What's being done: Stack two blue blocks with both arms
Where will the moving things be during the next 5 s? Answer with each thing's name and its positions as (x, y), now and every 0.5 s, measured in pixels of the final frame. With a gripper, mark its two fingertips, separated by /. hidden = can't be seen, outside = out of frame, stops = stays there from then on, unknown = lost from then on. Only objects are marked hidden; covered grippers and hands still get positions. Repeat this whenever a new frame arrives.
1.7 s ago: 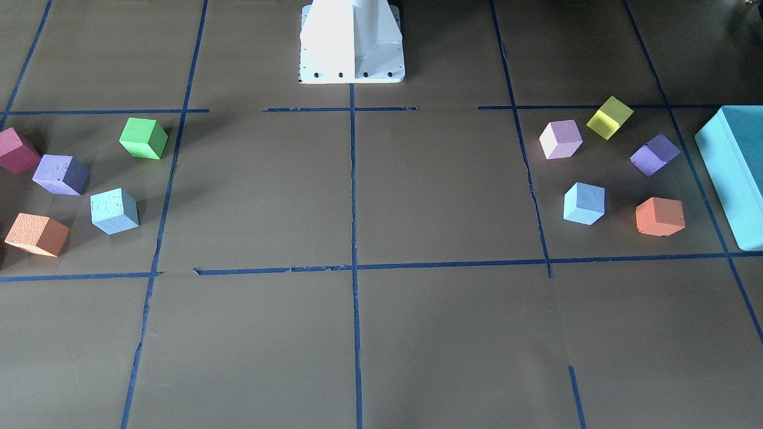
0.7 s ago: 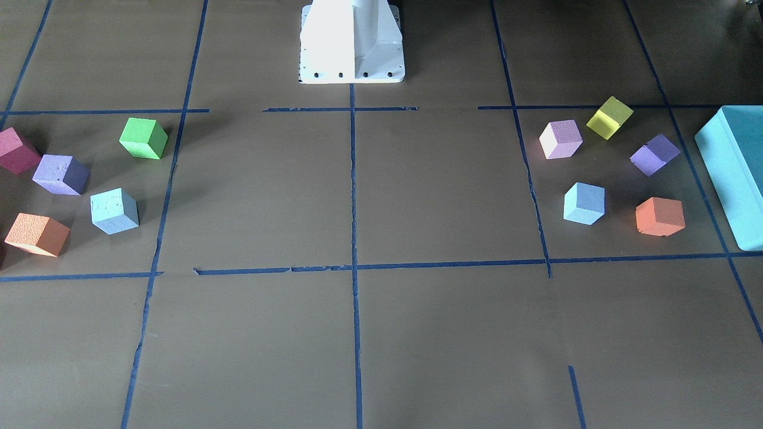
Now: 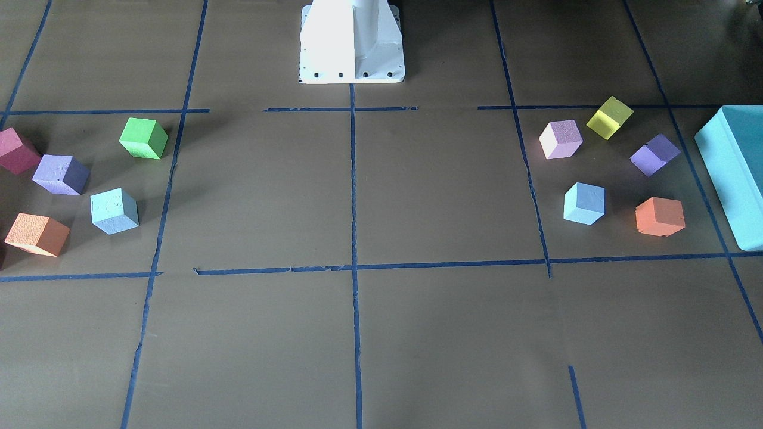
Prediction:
light blue block: (114, 211) (114, 211) (114, 211) (114, 211) (114, 211) (114, 211) (115, 211) (115, 211) (115, 212) (148, 211) (225, 207)
robot's right gripper: outside outside outside (7, 193)/outside (68, 201)/(19, 208) (125, 203)/(79, 210) (133, 206)/(88, 213) (134, 208)/(91, 215) (131, 210)/(101, 215) (133, 207)/(107, 212) (197, 200)/(169, 203)

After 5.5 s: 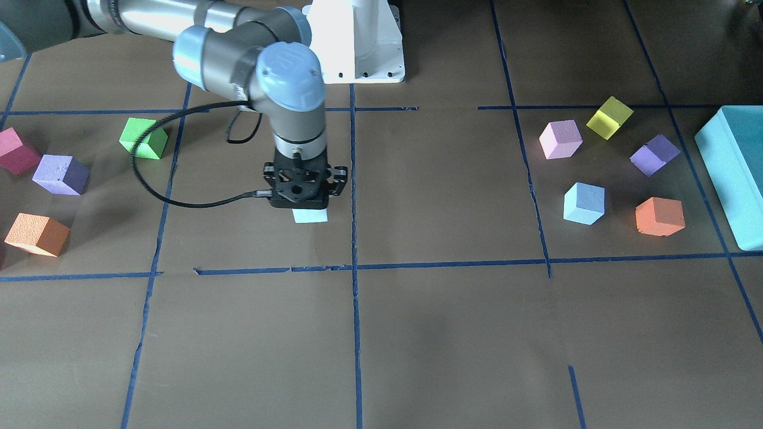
light blue block: (310, 203) (350, 210) (354, 213) stops
robot's left gripper: outside outside outside outside outside outside outside outside/(746, 116) (682, 133)/(632, 122) (643, 185)/(598, 173) (614, 201)/(572, 190)
robot's right gripper: (324, 204)/(298, 202) (367, 213)/(342, 210) (368, 218)/(344, 215) (367, 221)/(344, 218) (374, 221)/(338, 217) (375, 216)/(330, 211) (345, 166)/(290, 159) (219, 161)/(159, 158) (87, 170)/(22, 176) (21, 167)/outside (1, 169)/outside

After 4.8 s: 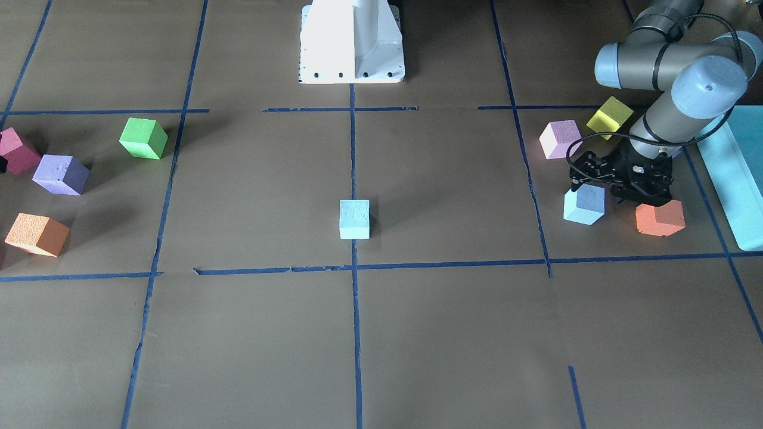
light blue block: (584, 204) (584, 204) (583, 204) (576, 199) (561, 189) (512, 187) (438, 191) (367, 196) (355, 207) stops
robot's left gripper: (617, 199)/(575, 188) (607, 201)/(567, 191) (601, 202)/(562, 192) (592, 200)/(567, 194) (576, 182)/(550, 178) (493, 176)/(466, 175) (395, 182)/(368, 181) (376, 189)/(350, 189) (363, 203)/(338, 202) (366, 204)/(341, 204) (371, 205)/(345, 205)
robot's right gripper: (2, 168)/outside outside outside outside outside outside outside stops

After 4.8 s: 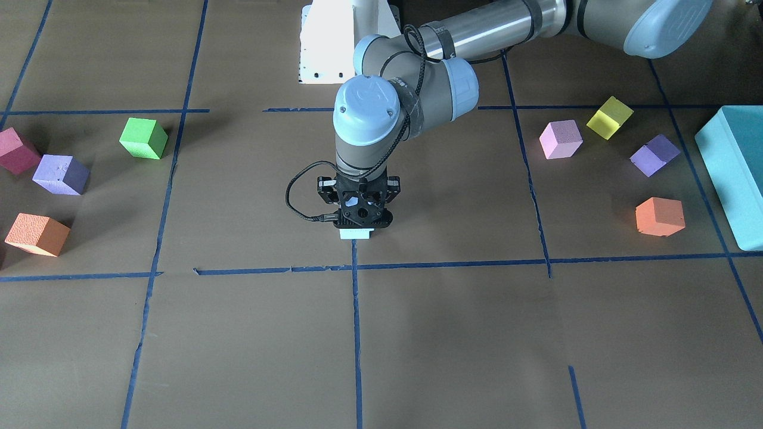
robot's left gripper: (370, 205)/(345, 205) (370, 205)/(345, 205) (369, 204)/(343, 204) (377, 201)/(332, 200) (374, 192)/(328, 191) (435, 173)/(386, 169) (567, 174)/(517, 166) (707, 169)/(655, 160) outside outside outside

